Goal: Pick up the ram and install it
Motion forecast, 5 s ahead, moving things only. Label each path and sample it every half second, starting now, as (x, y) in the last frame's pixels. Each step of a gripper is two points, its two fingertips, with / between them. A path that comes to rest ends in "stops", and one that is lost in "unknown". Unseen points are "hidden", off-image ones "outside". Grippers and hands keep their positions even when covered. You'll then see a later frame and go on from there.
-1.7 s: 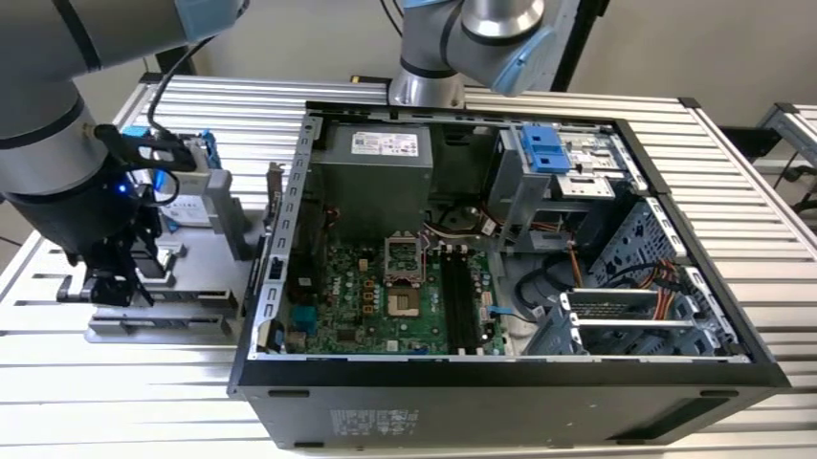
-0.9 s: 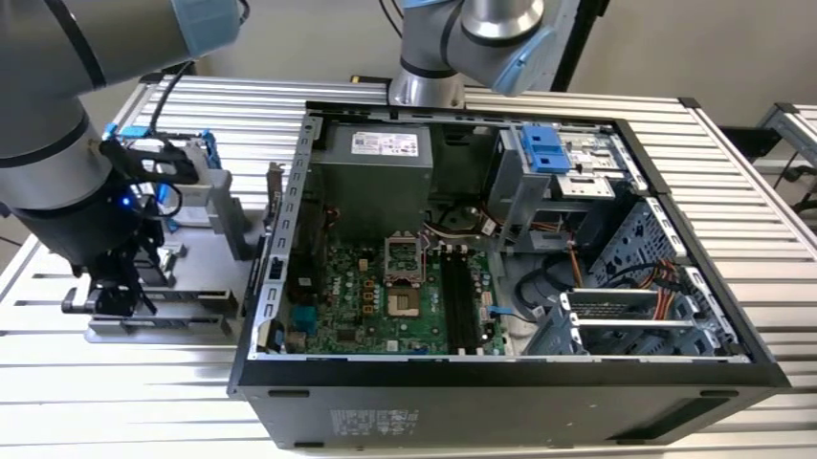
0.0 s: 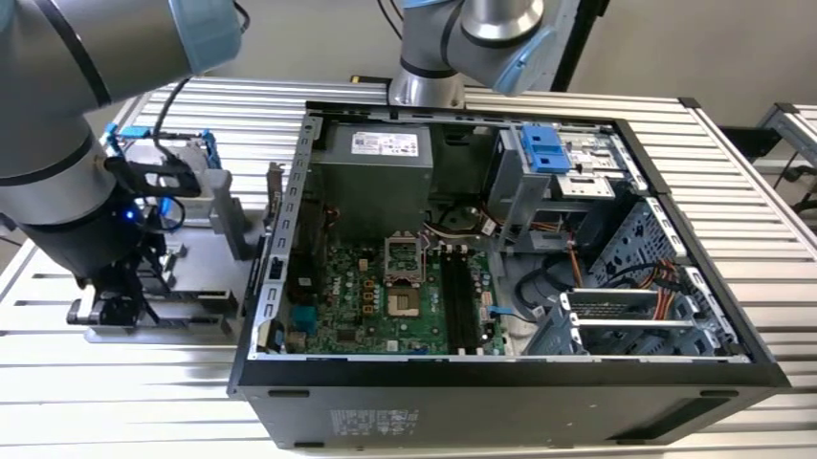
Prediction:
gripper: (161, 268)/(132, 339) (163, 273)/(134, 344) (164, 277)/(137, 347) (166, 281)/(139, 351) (168, 285)/(142, 355) (168, 285)/(142, 355) (169, 285)/(142, 355) (160, 324)/(160, 324) stops

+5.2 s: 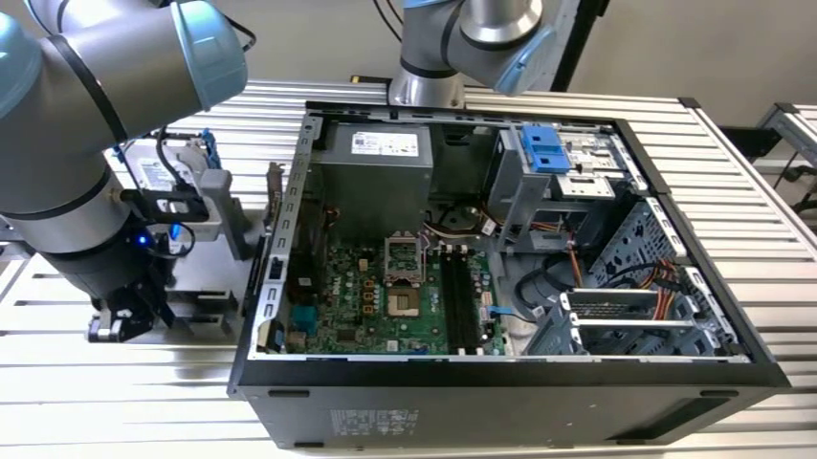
RAM stick: (160, 324) (160, 324) (158, 322) (156, 319) (155, 317) (153, 315) (151, 312) (147, 308) (145, 305) (142, 302) (140, 299)
gripper: (160, 324)/(160, 324) (160, 324)/(160, 324) (159, 322)/(159, 322) (157, 319)/(157, 319) (155, 316)/(155, 316) (153, 314)/(153, 314) (151, 311)/(151, 311) (149, 308)/(149, 308) (146, 304)/(146, 304) (144, 301)/(144, 301) (142, 298)/(142, 298)

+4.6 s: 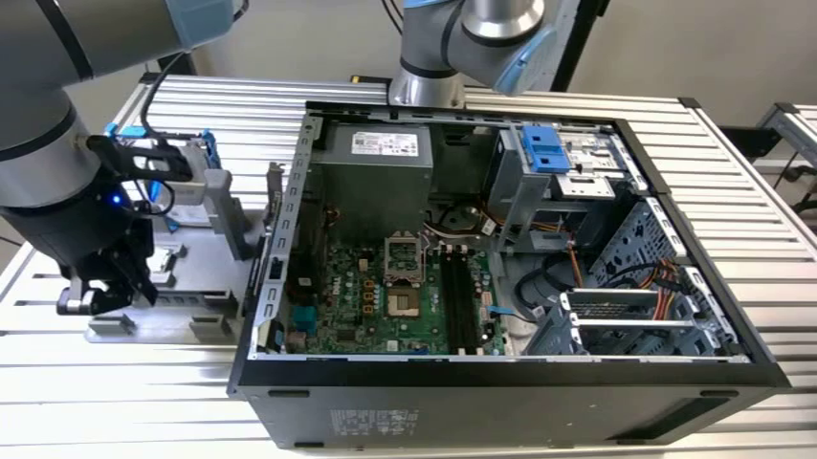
RAM stick: (142, 301) (139, 299) (137, 296) (135, 294) (133, 291) (131, 289) (129, 287) (126, 284) (124, 281) (121, 278) (118, 275)
gripper: (144, 301)/(144, 301) (142, 298)/(142, 298) (140, 295)/(140, 295) (138, 293)/(138, 293) (136, 290)/(136, 290) (135, 288)/(135, 288) (132, 285)/(132, 285) (130, 282)/(130, 282) (128, 279)/(128, 279) (126, 276)/(126, 276) (124, 273)/(124, 273)

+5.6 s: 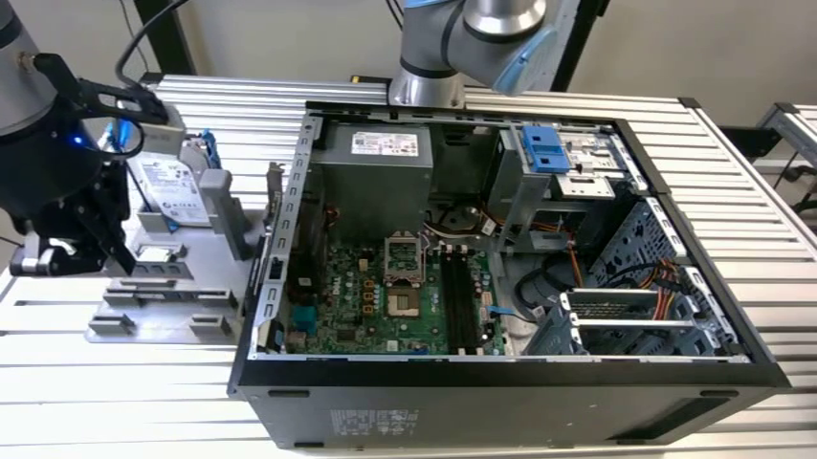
RAM stick: (115, 270) (111, 266) (107, 261) (103, 256) (100, 251) (96, 245) (91, 238) (85, 231) (80, 224) (76, 218) (71, 212)
gripper: (121, 269)/(121, 269) (118, 265)/(118, 265) (115, 261)/(115, 261) (111, 255)/(111, 255) (107, 250)/(107, 250) (103, 244)/(103, 244) (98, 237)/(98, 237) (93, 230)/(93, 230) (87, 222)/(87, 222) (82, 215)/(82, 215) (78, 209)/(78, 209)

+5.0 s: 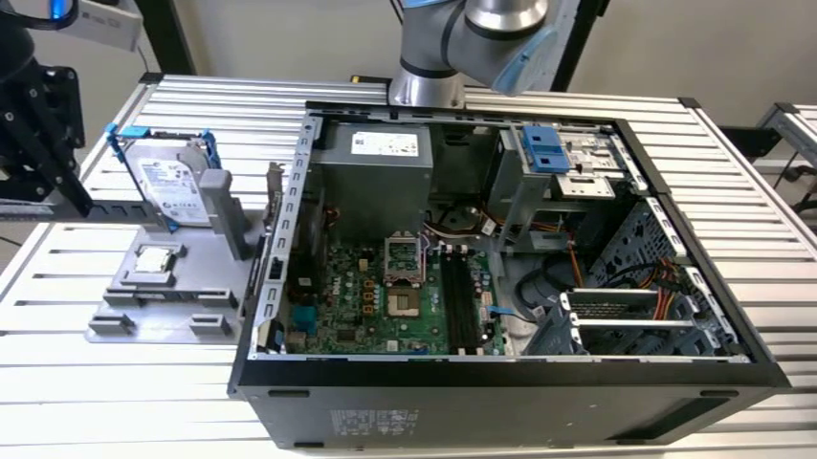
RAM stick: (71, 212) (68, 208) (68, 205) (73, 203) (77, 201) (82, 199) (96, 199) (111, 200) (126, 200) (140, 201) (155, 201)
gripper: (78, 209)/(78, 209) (74, 204)/(74, 204) (73, 202)/(73, 202) (73, 199)/(73, 199) (82, 197)/(82, 197) (93, 195)/(93, 195) (106, 195)/(106, 195) (123, 196)/(123, 196) (138, 197)/(138, 197) (152, 198)/(152, 198) (168, 199)/(168, 199)

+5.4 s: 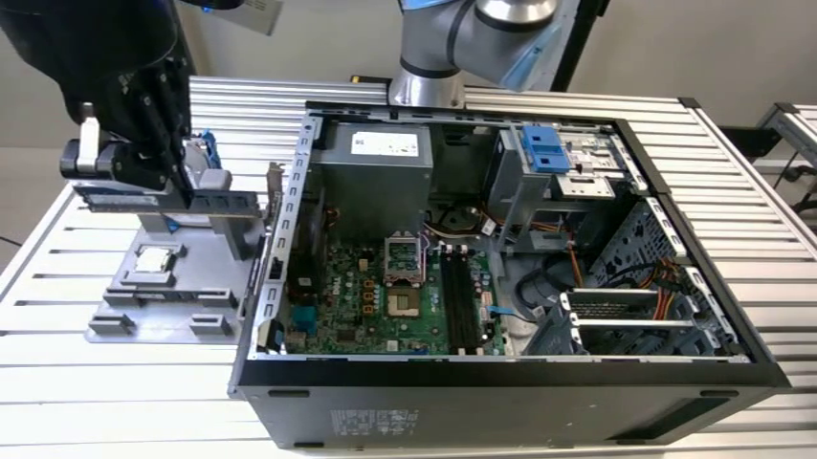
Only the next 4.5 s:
RAM stick: (167, 201) (179, 202) (192, 203) (204, 203) (216, 204) (235, 204) (255, 205) (273, 205) (285, 205) (298, 205)
gripper: (179, 199)/(179, 199) (192, 200)/(192, 200) (206, 200)/(206, 200) (218, 201)/(218, 201) (231, 201)/(231, 201) (261, 202)/(261, 202) (273, 202)/(273, 202) (284, 203)/(284, 203) (296, 203)/(296, 203) (307, 203)/(307, 203)

